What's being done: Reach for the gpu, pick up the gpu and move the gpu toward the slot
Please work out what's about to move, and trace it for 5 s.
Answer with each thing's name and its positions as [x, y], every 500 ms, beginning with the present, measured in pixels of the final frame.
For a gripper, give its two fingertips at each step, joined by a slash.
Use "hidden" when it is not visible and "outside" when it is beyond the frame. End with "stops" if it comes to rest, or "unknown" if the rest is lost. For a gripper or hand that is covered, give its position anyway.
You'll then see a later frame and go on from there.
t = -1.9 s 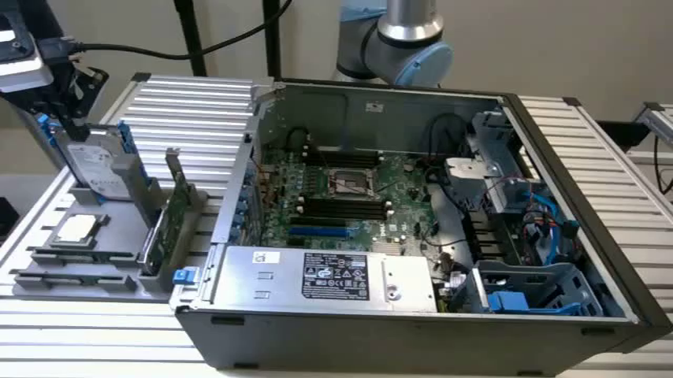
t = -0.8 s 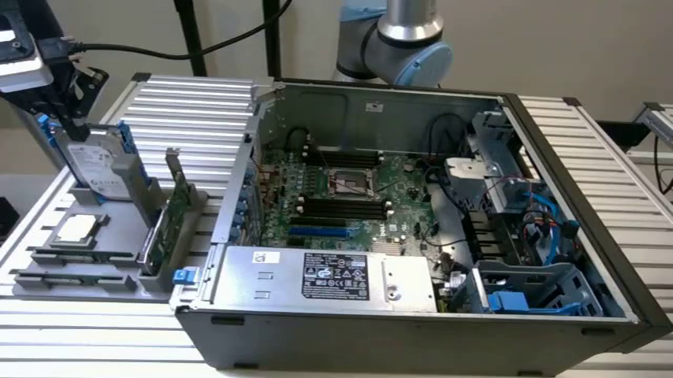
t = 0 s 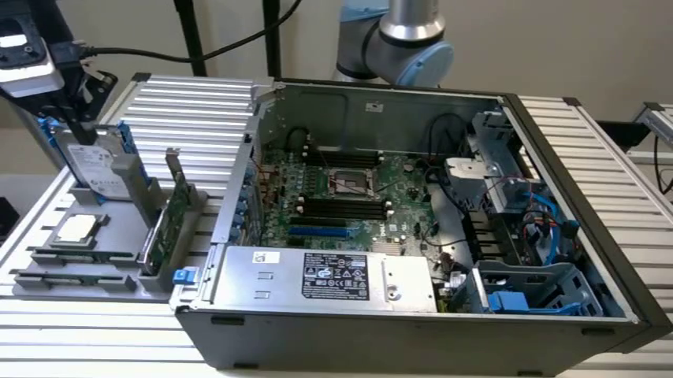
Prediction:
black two-finger gripper: [85, 143]/[90, 142] [98, 149]/[104, 148] [111, 156]/[117, 154] [124, 162]/[130, 161] [130, 168]/[136, 167] [133, 172]/[139, 171] [133, 172]/[139, 171] [133, 172]/[139, 171] [129, 172]/[142, 171] [119, 172]/[151, 172] [119, 176]/[153, 176]

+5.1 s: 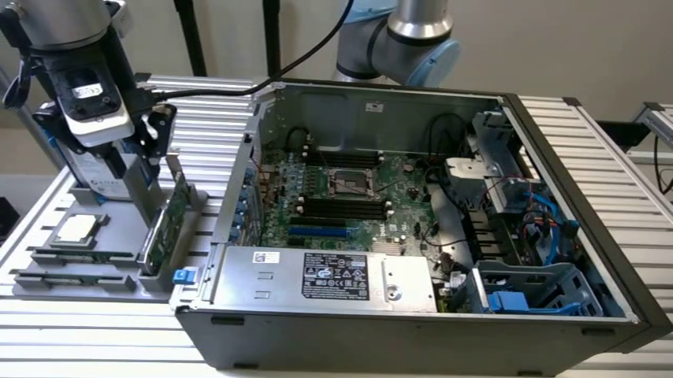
black two-finger gripper: [120, 177]/[154, 177] [123, 183]/[155, 183] [126, 188]/[158, 188] [130, 194]/[161, 194] [134, 201]/[165, 200] [138, 207]/[168, 206] [142, 212]/[171, 211] [145, 217]/[174, 216] [147, 220]/[176, 219] stops

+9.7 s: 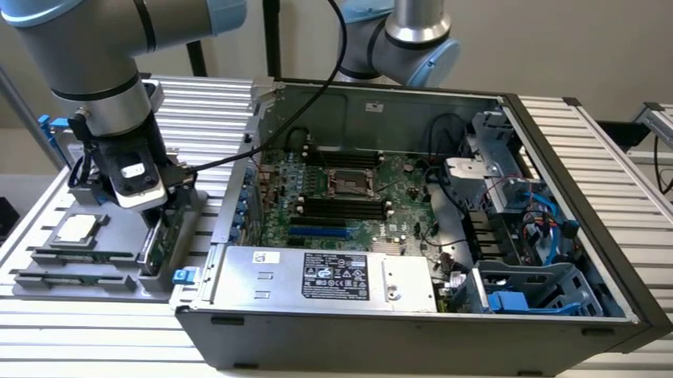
green graphics card: [166, 224] [165, 222] [164, 221] [163, 220] [161, 219] [158, 214] [152, 207] [147, 198] [144, 191] [143, 179] [151, 165]
black two-finger gripper: [157, 225]/[170, 224] [155, 223]/[169, 222] [154, 221]/[167, 220] [152, 219]/[166, 218] [151, 217]/[165, 216] [147, 211]/[161, 210] [142, 202]/[157, 201] [138, 191]/[153, 190] [134, 181]/[149, 180] [133, 167]/[149, 166] [140, 151]/[157, 150]

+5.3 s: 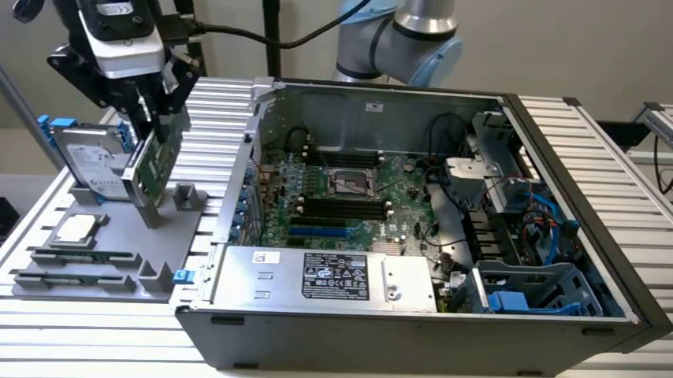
green graphics card: [156, 158] [169, 146] [185, 137] [204, 133] [223, 128] [244, 127] [266, 127] [288, 127] [310, 128] [331, 129] [353, 130]
black two-finger gripper: [145, 142]/[162, 142] [159, 127]/[177, 127] [175, 117]/[194, 117] [195, 111]/[214, 112] [216, 106]/[234, 107] [239, 106]/[257, 108] [262, 107]/[279, 109] [284, 108]/[301, 110] [304, 110]/[322, 112] [325, 111]/[343, 114] [345, 113]/[364, 115]

